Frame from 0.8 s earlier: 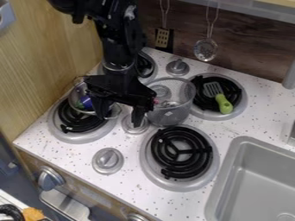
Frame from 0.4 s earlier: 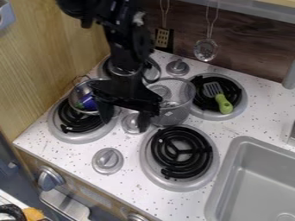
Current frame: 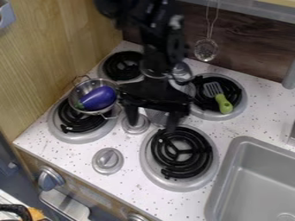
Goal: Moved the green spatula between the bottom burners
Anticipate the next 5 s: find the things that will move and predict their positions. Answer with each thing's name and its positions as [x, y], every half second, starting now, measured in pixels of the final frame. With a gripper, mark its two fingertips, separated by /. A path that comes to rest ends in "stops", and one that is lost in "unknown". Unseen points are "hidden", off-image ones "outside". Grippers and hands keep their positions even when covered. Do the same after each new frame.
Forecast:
green-handled spatula: [218, 97] [218, 97] [218, 97] [218, 97] [218, 97] [218, 97] [218, 97] [219, 98] [219, 99] [222, 108] [226, 116]
black robot gripper: [133, 125]/[170, 133] [175, 115]/[212, 120] [193, 107]/[229, 111] [212, 99]/[246, 103] [214, 102]/[247, 104] [211, 106]/[244, 108] [210, 110]/[239, 111] [211, 112]/[234, 113] [211, 114]/[228, 115] [214, 124]/[233, 125] [216, 134]/[238, 135]

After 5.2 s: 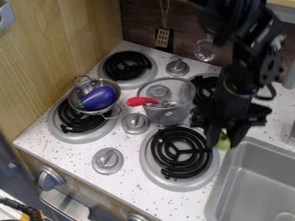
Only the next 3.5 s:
green-handled spatula: [220, 128] [196, 138] [158, 129] [144, 133] [138, 144] [131, 153] stops
black robot gripper: [210, 148]/[233, 147] [187, 160]/[210, 157] [150, 148]/[170, 144] [135, 150]/[156, 145] [130, 157]/[154, 152] [124, 147]/[155, 143] [123, 113]/[156, 113] [121, 72]/[153, 77]

